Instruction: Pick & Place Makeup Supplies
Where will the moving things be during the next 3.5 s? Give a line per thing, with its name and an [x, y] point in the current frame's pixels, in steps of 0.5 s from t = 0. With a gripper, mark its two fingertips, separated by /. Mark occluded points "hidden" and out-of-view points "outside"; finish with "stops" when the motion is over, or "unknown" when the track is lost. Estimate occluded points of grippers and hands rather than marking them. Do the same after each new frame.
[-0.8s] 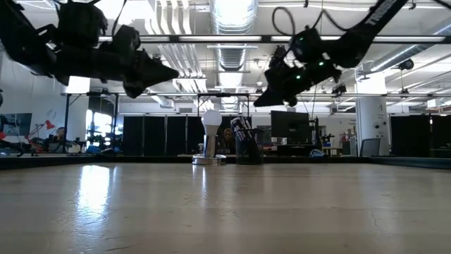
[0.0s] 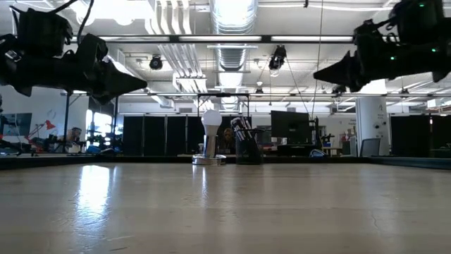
robot's left gripper: [145, 83]/[145, 83] [136, 78]/[136, 78] [121, 78]/[121, 78] stops
robot's right gripper: [312, 77]/[312, 77] [335, 73]/[335, 73] [345, 76]/[345, 76] stops

